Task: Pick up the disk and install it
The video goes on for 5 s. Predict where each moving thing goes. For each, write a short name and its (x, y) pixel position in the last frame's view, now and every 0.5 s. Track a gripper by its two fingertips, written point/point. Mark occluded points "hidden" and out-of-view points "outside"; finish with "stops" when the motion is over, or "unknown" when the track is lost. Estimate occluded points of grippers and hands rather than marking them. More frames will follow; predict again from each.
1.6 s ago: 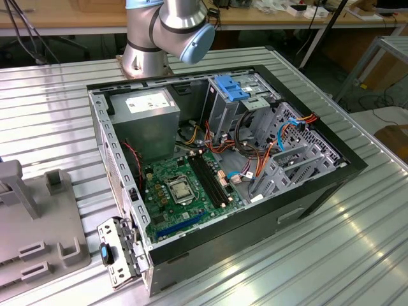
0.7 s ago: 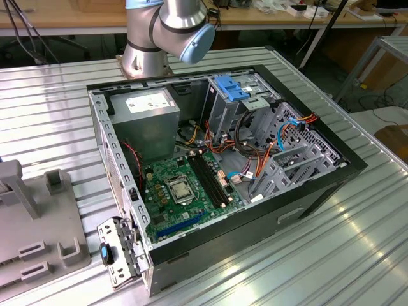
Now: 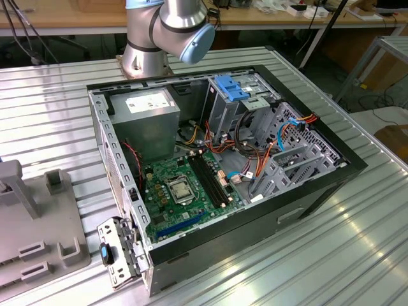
hard disk in blue caddy: (2, 182) (2, 180) (2, 177) (1, 174) (1, 170) (1, 167) (1, 164) (1, 160) (0, 159) hidden hidden

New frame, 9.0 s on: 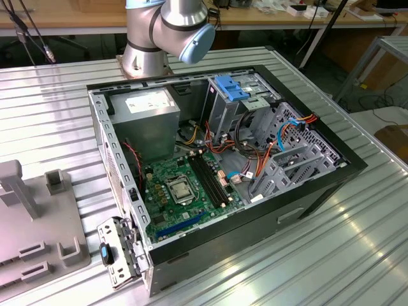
hard disk in blue caddy: hidden hidden hidden (1, 73) (8, 63) (15, 51) (35, 50) (56, 48) (80, 48) (103, 47) (127, 47)
gripper: outside outside outside outside outside outside (2, 21)/(3, 34) (31, 20)/(34, 33) (60, 20)/(64, 31) (80, 19)/(85, 31) (105, 19)/(110, 30)

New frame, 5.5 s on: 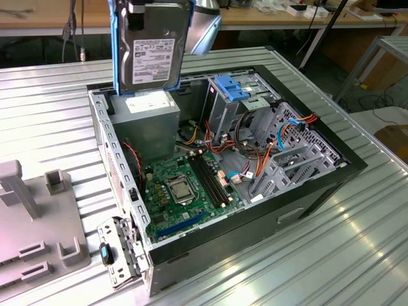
hard disk in blue caddy: (151, 46) (168, 45) (177, 48) (182, 54) (186, 60) (190, 65) (193, 69) (196, 73) stops
gripper: (131, 19)/(137, 30) (156, 19)/(163, 29) (158, 22)/(166, 32) (164, 29)/(172, 39) (168, 34)/(176, 45) (172, 39)/(180, 51) (175, 44)/(184, 56) (178, 48)/(186, 60) stops

